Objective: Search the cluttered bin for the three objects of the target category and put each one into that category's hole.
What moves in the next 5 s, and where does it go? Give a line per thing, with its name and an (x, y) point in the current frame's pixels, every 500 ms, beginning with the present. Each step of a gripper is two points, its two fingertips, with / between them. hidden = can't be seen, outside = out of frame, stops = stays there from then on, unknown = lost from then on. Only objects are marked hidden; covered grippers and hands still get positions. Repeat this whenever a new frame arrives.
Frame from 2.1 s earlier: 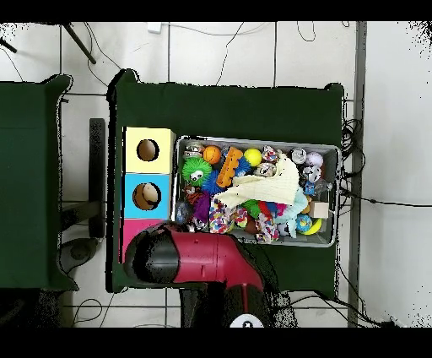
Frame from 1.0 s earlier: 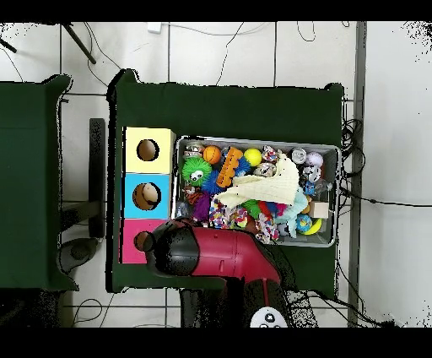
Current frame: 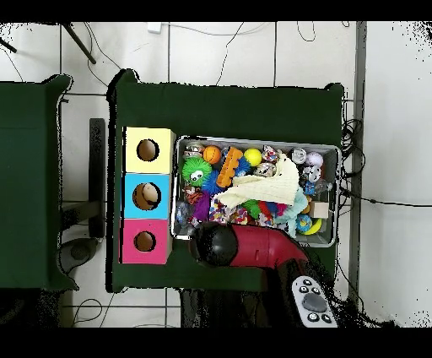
gripper: (208, 232)/(222, 231) (212, 236)/(225, 234) (213, 239)/(226, 236) (213, 239)/(225, 236) (212, 239)/(225, 236) (212, 238)/(225, 236) (213, 235)/(226, 232) (215, 233)/(228, 230) (215, 226)/(228, 223) (214, 219)/(227, 216) (213, 218)/(226, 215)

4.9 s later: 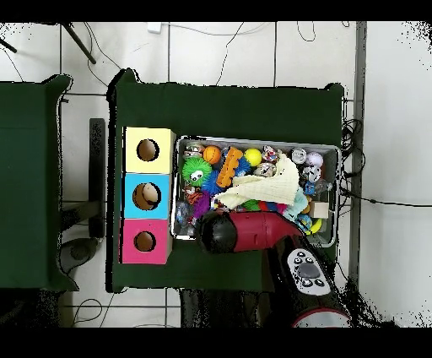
gripper: (213, 218)/(226, 215) (212, 221)/(225, 218) (212, 221)/(225, 218) (218, 219)/(231, 216) (222, 217)/(235, 214) (223, 221)/(235, 218) (223, 220)/(235, 217) (223, 219)/(236, 216) (223, 218)/(236, 216) (229, 216)/(229, 216) (230, 216)/(230, 216)

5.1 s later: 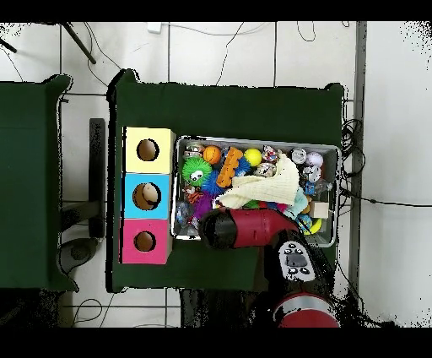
gripper: (230, 216)/(230, 216) (230, 215)/(230, 215) (230, 214)/(230, 214) (231, 215)/(231, 215) (231, 213)/(231, 213) (225, 207)/(225, 207) (222, 204)/(222, 204) (220, 198)/(220, 198) (216, 194)/(216, 194) (216, 190)/(216, 190) (212, 183)/(212, 183)

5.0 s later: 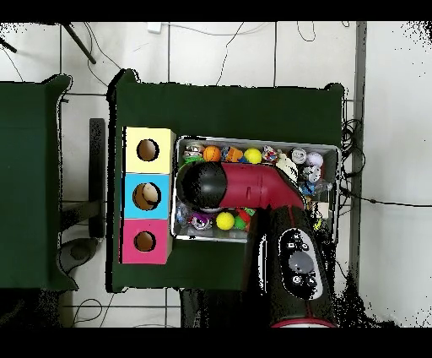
gripper: (213, 184)/(213, 184) (209, 178)/(209, 178) (201, 174)/(201, 174) (191, 168)/(191, 168) (180, 163)/(180, 163) (164, 157)/(164, 157) (155, 154)/(155, 154) (157, 151)/(157, 151) (158, 150)/(158, 150) (155, 151)/(155, 151) (147, 156)/(147, 156)

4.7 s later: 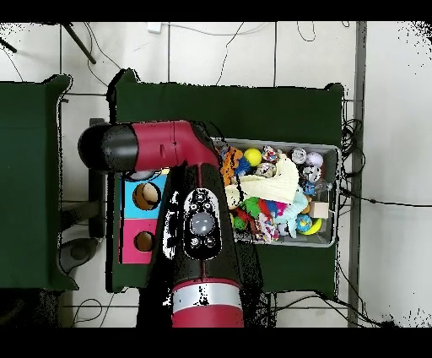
gripper: (152, 153)/(152, 153) (146, 157)/(146, 157) (149, 156)/(149, 156) (147, 151)/(147, 151) (143, 148)/(143, 148) (142, 147)/(142, 147) (141, 147)/(141, 147) (143, 147)/(143, 147) (149, 145)/(149, 145) stops

